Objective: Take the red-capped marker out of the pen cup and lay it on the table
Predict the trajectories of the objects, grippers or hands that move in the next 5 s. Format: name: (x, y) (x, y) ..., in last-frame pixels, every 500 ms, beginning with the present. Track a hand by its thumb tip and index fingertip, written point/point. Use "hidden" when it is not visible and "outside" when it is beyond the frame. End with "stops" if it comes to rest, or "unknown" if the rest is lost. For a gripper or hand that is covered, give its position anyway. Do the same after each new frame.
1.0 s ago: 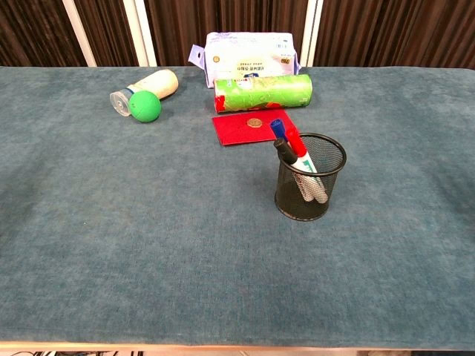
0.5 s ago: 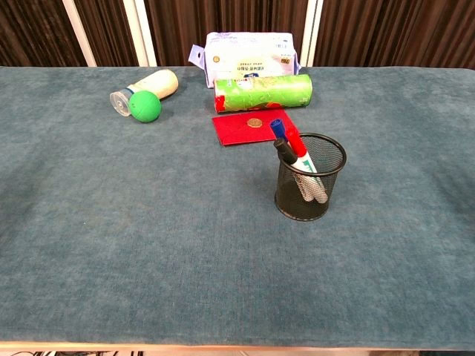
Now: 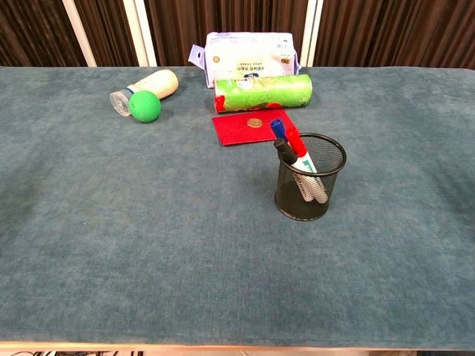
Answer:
red-capped marker: (307, 164) (307, 164) (307, 164) (307, 164) (307, 164) (307, 164) (307, 164) (307, 164) (307, 165) (311, 163) (320, 143)
five-fingered robot hand: outside outside (444, 116)/(412, 82) (391, 114)/(367, 92) (325, 131)/(311, 116) (297, 136)/(288, 124) (294, 142)/(286, 130) (300, 147)/(293, 134) (300, 151)/(296, 136) (299, 149)/(300, 131) (312, 122)/(315, 104)

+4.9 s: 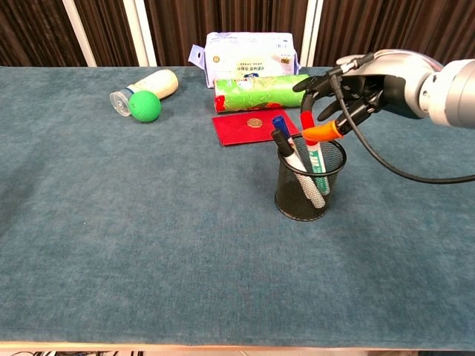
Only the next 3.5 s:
red-capped marker: (315, 154) (339, 101) (436, 89) (457, 136) (419, 176) (408, 186) stops
five-fingered robot hand: (304, 133)/(306, 116) (347, 74)/(353, 53) (454, 62)/(453, 41) (461, 120)/(461, 106) (429, 144)/(408, 90) (464, 112)/(439, 51) outside outside

